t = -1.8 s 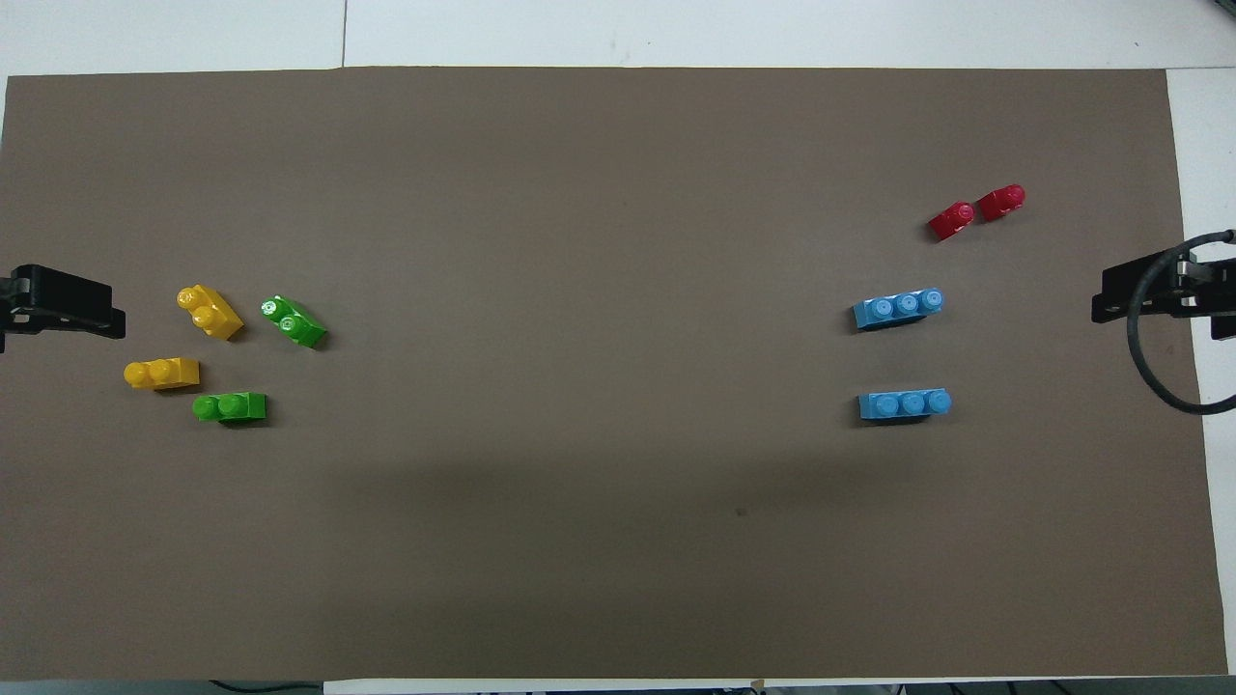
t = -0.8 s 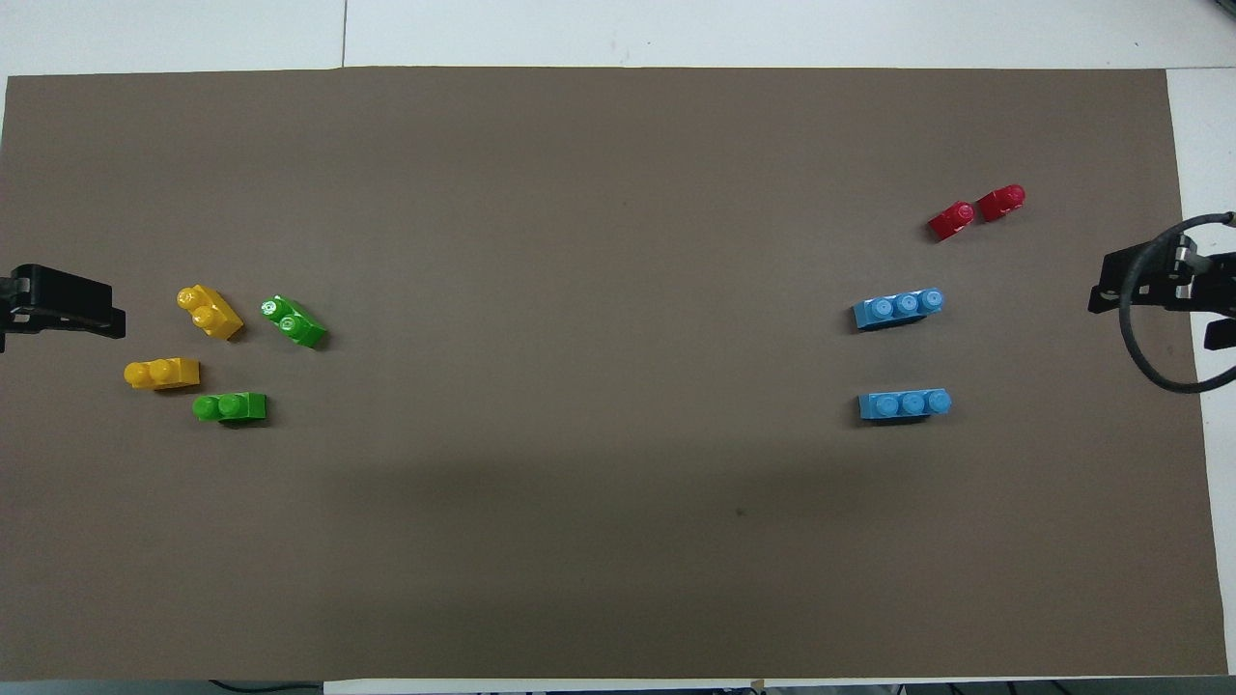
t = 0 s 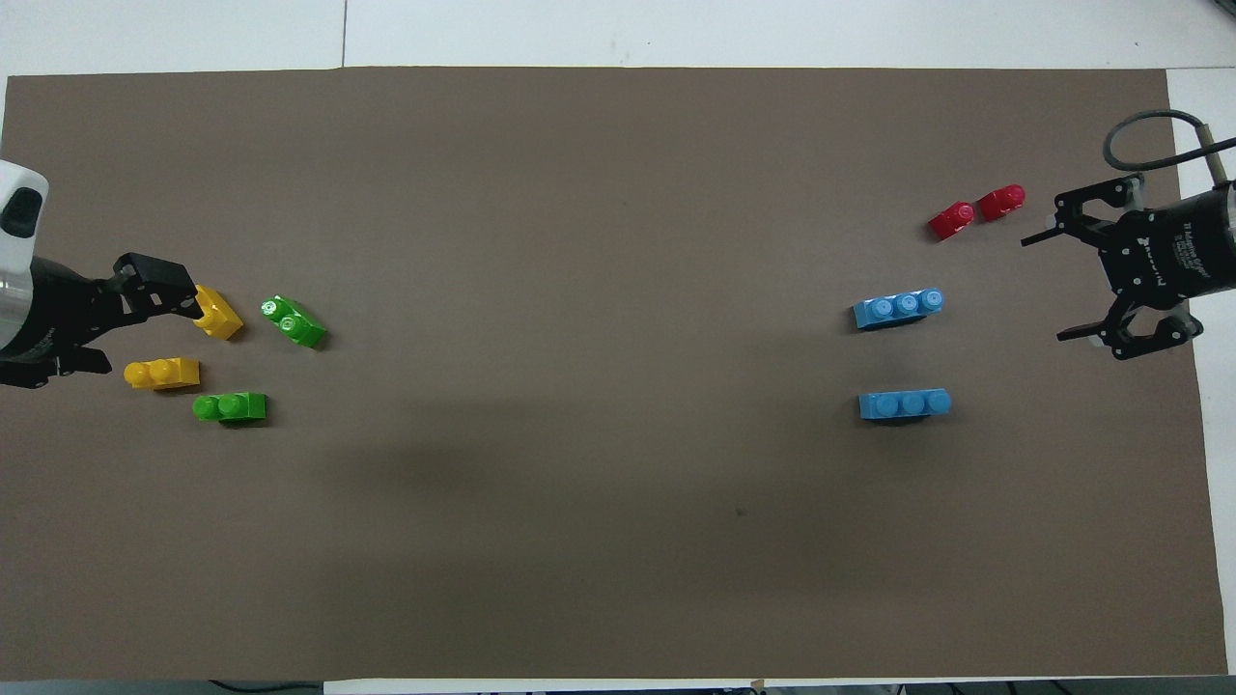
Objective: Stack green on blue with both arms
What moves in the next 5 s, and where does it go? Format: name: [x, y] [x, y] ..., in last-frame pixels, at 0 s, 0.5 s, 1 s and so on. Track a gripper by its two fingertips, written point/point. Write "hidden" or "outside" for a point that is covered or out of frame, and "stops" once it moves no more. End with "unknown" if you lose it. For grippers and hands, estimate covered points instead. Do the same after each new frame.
green toy brick: [294, 320] [294, 320] [294, 320] [294, 320] [294, 318] [287, 310] [267, 288] [335, 272] [391, 273] [401, 274] [428, 281]
long blue toy brick: [898, 309] [898, 309] [898, 309] [898, 309] [898, 309] [898, 309] [897, 307] [892, 304] [799, 297] [708, 297] [643, 306]
robot's left gripper: [190, 308]/[104, 358] [245, 300]/[184, 358] [276, 277]/[232, 334] [294, 282]/[257, 339] [290, 290]/[272, 322] [287, 292]/[275, 313] [257, 265]/[243, 289] [316, 255]/[310, 286] [372, 258]/[371, 291] [379, 260]/[379, 293] [383, 263]/[385, 295]
robot's right gripper: [1062, 330]/[1028, 244] [996, 318]/[977, 240] [966, 341]/[948, 269] [948, 339]/[931, 271] [936, 326]/[924, 259] [923, 323]/[912, 257] [916, 320]/[903, 270] [907, 312]/[899, 289] [816, 304]/[810, 278] [722, 311]/[719, 284] [655, 321]/[655, 296]

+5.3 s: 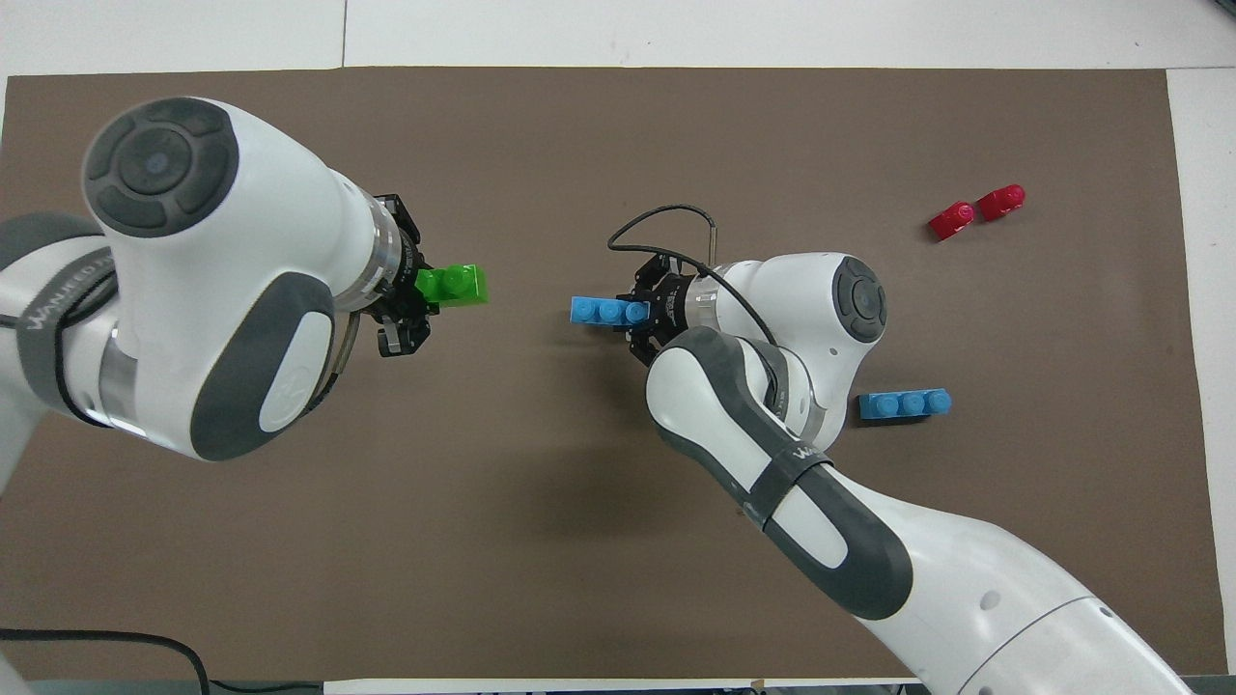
green toy brick: [448, 286] [505, 308] [539, 316] [560, 323] [576, 326] stops
robot's left gripper: [422, 274]/[425, 305] [481, 296]/[486, 327] [520, 307]/[523, 336] [536, 312]/[539, 339] [554, 314]/[556, 339] [551, 310]/[553, 336] [552, 309]/[553, 334] [537, 291]/[537, 355] [439, 250]/[437, 327] [284, 241]/[245, 320] [152, 291]/[62, 334]
robot's right gripper: [622, 325]/[624, 300] [603, 336]/[604, 312] [601, 339]/[602, 315] [601, 339]/[602, 315] [601, 338]/[603, 314] [601, 338]/[602, 314] [601, 338]/[602, 314] [601, 338]/[602, 314] [607, 350]/[612, 295] [644, 333]/[651, 272] [729, 317]/[732, 254]

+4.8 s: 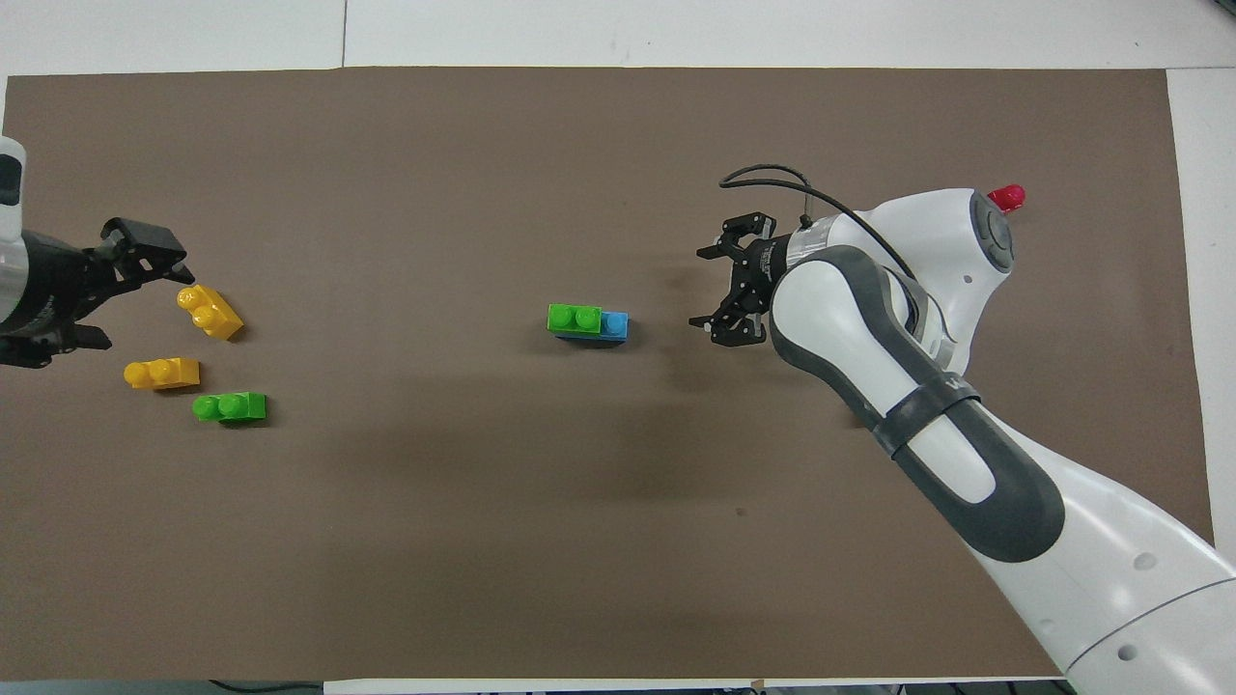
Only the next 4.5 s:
robot's left gripper: [179, 274]/[102, 334] [131, 294]/[31, 330] [122, 305]/[16, 338] [115, 309]/[5, 329] [114, 307]/[3, 324] [116, 301]/[6, 318] stops
robot's right gripper: [695, 319]/[702, 257] [826, 314]/[803, 249] [937, 281]/[885, 226] [1098, 265]/[1016, 237] [1194, 311]/[1095, 283] outside/[1139, 325] [1222, 347]/[1118, 322] [1225, 348]/[1120, 322] [1233, 332]/[1125, 324] [1230, 332]/[1121, 325]

